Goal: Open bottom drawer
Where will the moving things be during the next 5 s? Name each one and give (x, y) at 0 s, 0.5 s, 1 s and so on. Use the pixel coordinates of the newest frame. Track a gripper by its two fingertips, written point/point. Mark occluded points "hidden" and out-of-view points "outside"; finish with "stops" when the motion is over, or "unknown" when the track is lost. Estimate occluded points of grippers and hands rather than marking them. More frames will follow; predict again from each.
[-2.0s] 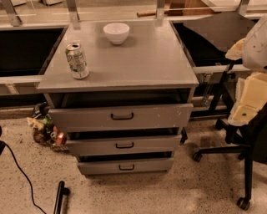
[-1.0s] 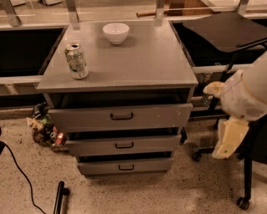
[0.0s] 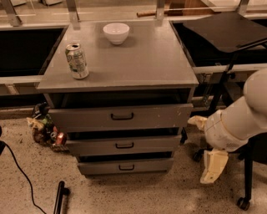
robot gripper with yellow fingers: (189, 121)/(203, 181) (178, 144)/(195, 198) (167, 168)/(187, 212) (166, 168)/(185, 212) (160, 165)/(174, 208) (152, 163)/(162, 203) (145, 169)/(152, 205) (145, 169)/(151, 203) (146, 164)/(151, 198) (145, 159)/(149, 193) (140, 158)/(144, 190)

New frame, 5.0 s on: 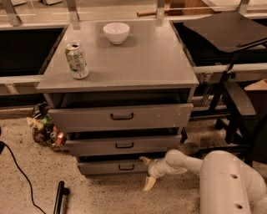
gray drawer with black handle: (126, 164) (126, 164) (126, 164) (126, 164) (126, 164) (126, 165) (126, 168) (126, 171) (126, 174) stops
robot gripper with yellow fingers: (140, 158)/(144, 190) (136, 158)/(141, 190) (136, 158)/(140, 190) (138, 157)/(140, 189) (138, 157)/(138, 186) (137, 158)/(135, 182) (135, 164)/(134, 179) (134, 171)/(133, 181) (133, 178)/(133, 184) (133, 176)/(133, 185) (133, 171)/(134, 190)

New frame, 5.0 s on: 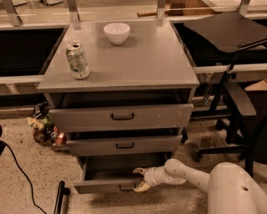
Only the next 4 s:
gray drawer with black handle: (126, 174) (126, 174) (126, 175) (126, 176) (126, 178) (127, 180) stops
robot gripper with yellow fingers: (133, 171)/(134, 190) (140, 168)/(143, 199) (143, 171)/(146, 201) (145, 177)/(146, 199) (147, 183)/(146, 197) (146, 188)/(148, 204) (146, 192)/(149, 211) (148, 180)/(152, 212) (151, 177)/(155, 212)

